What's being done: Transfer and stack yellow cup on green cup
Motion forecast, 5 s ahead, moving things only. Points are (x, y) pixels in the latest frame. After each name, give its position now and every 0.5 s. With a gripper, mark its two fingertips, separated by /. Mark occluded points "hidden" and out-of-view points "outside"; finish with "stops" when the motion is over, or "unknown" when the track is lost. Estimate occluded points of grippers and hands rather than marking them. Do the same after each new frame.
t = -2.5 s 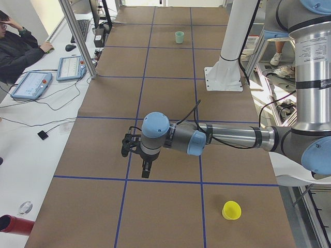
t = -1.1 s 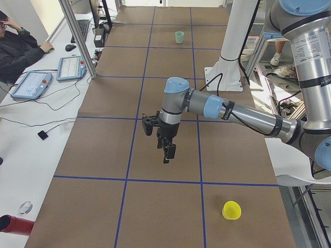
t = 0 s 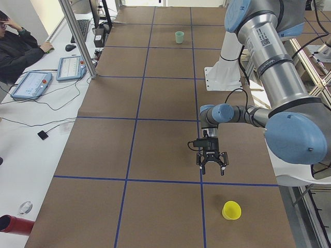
yellow cup: (232, 210) (232, 210) (232, 210) (232, 210) (232, 210) (234, 214) (237, 219) (219, 214) (194, 205) (165, 183) (133, 150)
robot's left gripper: (221, 176)/(204, 175) (230, 184)/(212, 186) (233, 194)/(215, 197) (239, 200)/(221, 203) (240, 208)/(222, 211) (241, 217)/(223, 220) (245, 226)/(230, 229) (251, 229)/(235, 232) (220, 218)/(205, 218) (167, 198)/(155, 196) (130, 161)/(123, 157)

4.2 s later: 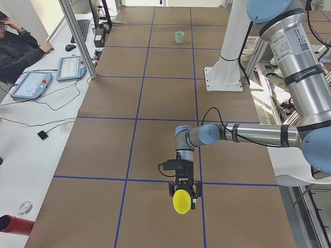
yellow cup: (183, 201) (151, 168) (122, 136) (124, 109) (133, 90) (145, 74) (154, 68) (162, 64) hidden hidden hidden
robot's left gripper: (192, 210)/(178, 209) (148, 181)/(138, 178) (120, 146)/(116, 140) (116, 115)/(118, 106) (124, 96)/(130, 88) (140, 77)/(146, 70) (152, 70)/(159, 64) (161, 67)/(168, 62) (163, 63)/(170, 58) (164, 61)/(172, 55) (165, 60)/(172, 55)
robot's right gripper: (162, 6)/(162, 2) (161, 6)/(161, 3) (161, 9)/(160, 5) (159, 13)/(159, 11) (159, 19)/(158, 17) (153, 32)/(153, 30) (155, 45)/(153, 43) (158, 48)/(156, 47) (161, 51)/(159, 50) (162, 53)/(161, 52) (164, 55)/(163, 54)

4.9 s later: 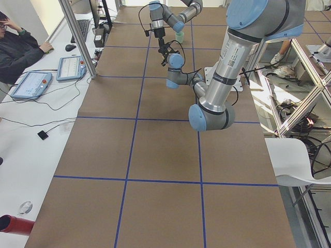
yellow cup: hidden hidden (169, 57) (169, 57) (169, 57) (169, 57) (168, 57) (166, 55) (158, 45) (150, 33) (159, 28)
robot's left gripper: (165, 60)/(172, 55) (165, 60)/(172, 55) (165, 60)/(172, 54) (165, 60)/(172, 54) (165, 59)/(172, 54) (165, 59)/(172, 53) (163, 60)/(173, 53) (162, 60)/(172, 52) (157, 66)/(167, 58) (145, 82)/(153, 73) (129, 98)/(137, 88)
robot's right gripper: (164, 55)/(162, 53) (166, 56)/(165, 55) (168, 56)/(167, 56) (168, 56)/(168, 56) (168, 56)/(168, 56) (168, 56)/(168, 56) (168, 55)/(168, 55) (166, 54)/(166, 54) (154, 44)/(154, 44) (150, 30)/(150, 30) (160, 22)/(160, 22)

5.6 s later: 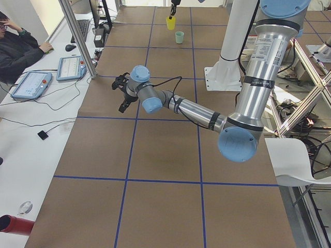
yellow cup: (171, 23) (174, 25) (178, 27) (178, 28) (179, 29) (179, 31) (179, 35) stops
robot's left gripper: (122, 111)/(131, 101) (122, 113)/(131, 102) (122, 114)/(130, 103) (121, 114)/(130, 103) (121, 114)/(130, 103) (121, 114)/(130, 104) (121, 115)/(129, 104) (114, 126)/(122, 113) (104, 152)/(115, 138) (120, 180)/(126, 163) (128, 190)/(134, 172)
robot's right gripper: (170, 20)/(170, 20) (174, 22)/(174, 22) (177, 24)/(177, 24) (178, 26)/(178, 25) (179, 26)/(179, 26) (179, 27)/(178, 27) (178, 29)/(178, 26) (175, 26)/(175, 22) (170, 19)/(169, 14) (169, 16)/(168, 11) (169, 16)/(169, 11)

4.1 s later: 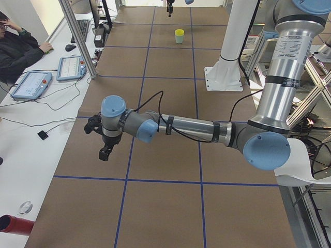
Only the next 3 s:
robot's left gripper: (106, 157)/(116, 143) (124, 185)/(129, 167) (128, 188)/(134, 170) (135, 178)/(142, 161) (142, 179)/(148, 161) (144, 181)/(149, 164) (144, 182)/(150, 164)
robot's right gripper: (170, 18)/(168, 14) (169, 16)/(168, 11) (169, 15)/(169, 11) (168, 11)/(169, 8) (170, 8)/(170, 4) stops

